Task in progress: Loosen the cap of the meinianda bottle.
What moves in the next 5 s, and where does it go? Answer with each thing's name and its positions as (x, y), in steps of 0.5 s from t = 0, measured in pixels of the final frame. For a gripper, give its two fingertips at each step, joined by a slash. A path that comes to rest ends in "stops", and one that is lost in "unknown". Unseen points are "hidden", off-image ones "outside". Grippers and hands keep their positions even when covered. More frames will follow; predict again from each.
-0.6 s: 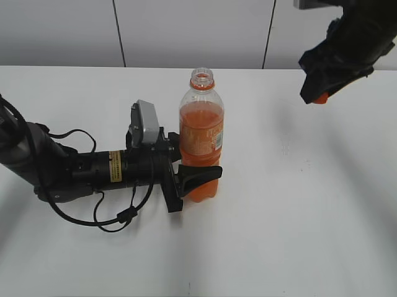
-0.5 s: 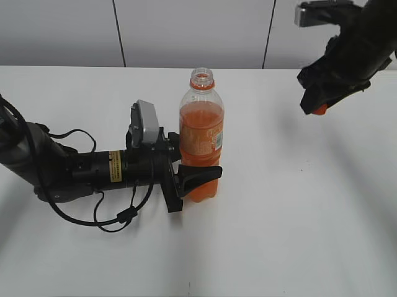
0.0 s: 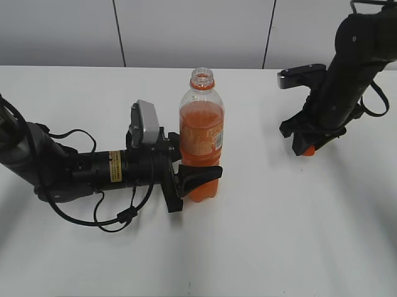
orange bottle cap: (307, 149) (306, 156) (305, 163) stops
robot's left gripper: (214, 154)/(220, 172) (214, 154)/(220, 172) (214, 154)/(220, 171) (213, 151)/(221, 169) (211, 145)/(222, 170) (214, 116)/(226, 140) (215, 63)/(229, 86) outside (33, 11)/(68, 5) outside/(26, 88) outside/(33, 85)
robot's right gripper: (296, 152)/(308, 149) (296, 165)/(309, 161) (290, 167)/(315, 160) (290, 167)/(315, 160) (290, 167)/(315, 160) (290, 166)/(315, 158) (291, 167)/(316, 159) (300, 139)/(328, 131) (316, 103)/(347, 95) (336, 103)/(369, 99) (376, 110)/outside

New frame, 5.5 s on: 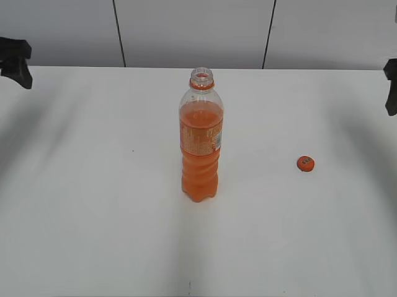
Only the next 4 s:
robot's left gripper: outside/(24, 75) outside outside outside stops
robot's right gripper: (388, 111)/outside outside outside outside stops

